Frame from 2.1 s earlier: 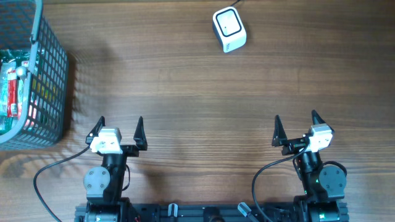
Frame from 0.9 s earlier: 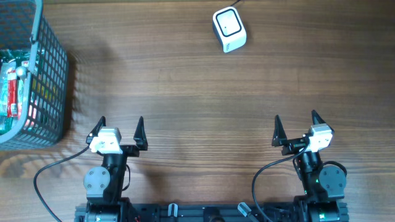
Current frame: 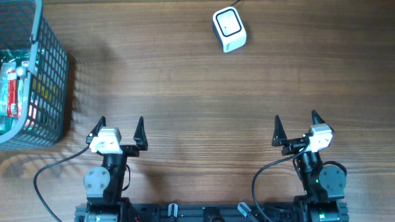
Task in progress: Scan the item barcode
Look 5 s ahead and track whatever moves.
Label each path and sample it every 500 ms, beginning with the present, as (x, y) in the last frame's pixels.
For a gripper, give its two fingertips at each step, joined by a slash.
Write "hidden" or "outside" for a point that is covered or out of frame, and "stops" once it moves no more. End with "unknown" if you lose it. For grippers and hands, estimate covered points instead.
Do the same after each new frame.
robot's left gripper: (107, 117)/(140, 118) (107, 117)/(140, 118) (107, 117)/(140, 118) (104, 106)/(142, 115) (84, 95)/(128, 102) (106, 53)/(141, 52) outside/(15, 28) outside/(8, 74) (1, 114)/(30, 93) (11, 119)/(38, 99) (25, 126)/(50, 107)

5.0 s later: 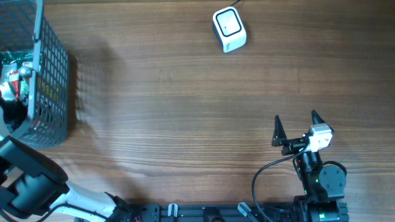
pink tissue pack: hidden hidden hidden hidden hidden (109, 43) (175, 62) hidden hidden hidden hidden
green-lidded jar: (38, 117) hidden hidden hidden hidden (118, 55) (181, 80) (196, 88) (187, 102) hidden hidden
robot's left gripper: (25, 126)/(50, 107) (32, 124)/(49, 111) (30, 119)/(43, 110) outside outside (112, 51)/(132, 54) (175, 70)/(188, 79) (191, 72)/(207, 73) (177, 102)/(190, 94) (192, 104)/(203, 93) (188, 111)/(209, 91)

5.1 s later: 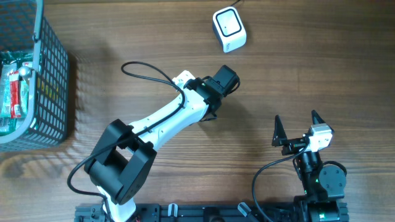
yellow bottle with silver cap: (39, 84) (39, 84) (39, 84) (39, 84) (36, 81) (27, 73) (18, 64) (48, 48) (116, 38) (219, 76) (234, 88)
robot's left gripper: (187, 110)/(209, 92) (169, 72)/(202, 65) outside/(31, 2) outside/(6, 48) (4, 79)/(32, 65) (25, 83)/(43, 74) (26, 77)/(34, 72) outside (116, 32)/(126, 31) (227, 68)/(236, 71) (249, 92)/(257, 94)

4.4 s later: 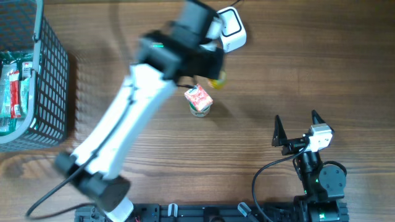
yellow bottle with silver cap: (215, 74) (231, 86) (247, 97) stops
robot's left gripper: (214, 62)/(223, 65) (248, 88)/(256, 90) (250, 91)/(258, 94) (241, 93)/(271, 101) (173, 39)/(196, 37) (57, 79)/(57, 79) (40, 97)/(40, 97) (45, 106)/(46, 106) (41, 104)/(41, 103) (45, 103)/(46, 102) (29, 103)/(30, 102)

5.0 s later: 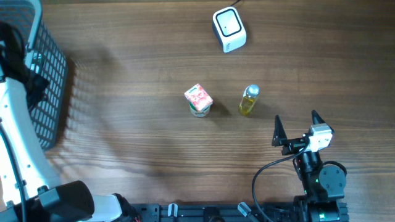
green and white pouch: (14, 94) (14, 94) (14, 94) (14, 94) (14, 94) (14, 94) (14, 94) (14, 94) (11, 91) (5, 81) (9, 67)
robot's left gripper: (29, 103)/(30, 102) (40, 88)/(40, 88) (13, 10)/(14, 10) outside outside/(12, 74) outside/(28, 90) outside/(28, 93) (4, 99)/(33, 98) (12, 98)/(25, 97) (12, 87)/(14, 86) outside

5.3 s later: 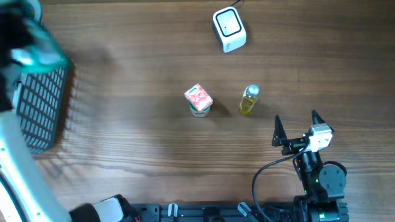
green and white pouch: (36, 44) (141, 68) (146, 96) (140, 102) stops
red stick sachet: hidden (135, 70) (143, 99) (136, 118) stops
robot's left gripper: (16, 8)/(18, 7) (139, 69)/(141, 68) (145, 97)/(148, 96) (136, 102)/(158, 100) (116, 82)/(148, 78) (103, 79)/(133, 71) stops
robot's right gripper: (278, 116)/(311, 111) (278, 116)/(311, 111) (278, 116)/(311, 111) (278, 116)/(311, 111) (278, 116)/(311, 111) (278, 116)/(311, 111) (278, 116)/(311, 111) (278, 116)/(312, 111) (287, 118)/(319, 116) (294, 94)/(331, 99) (260, 92)/(291, 100)

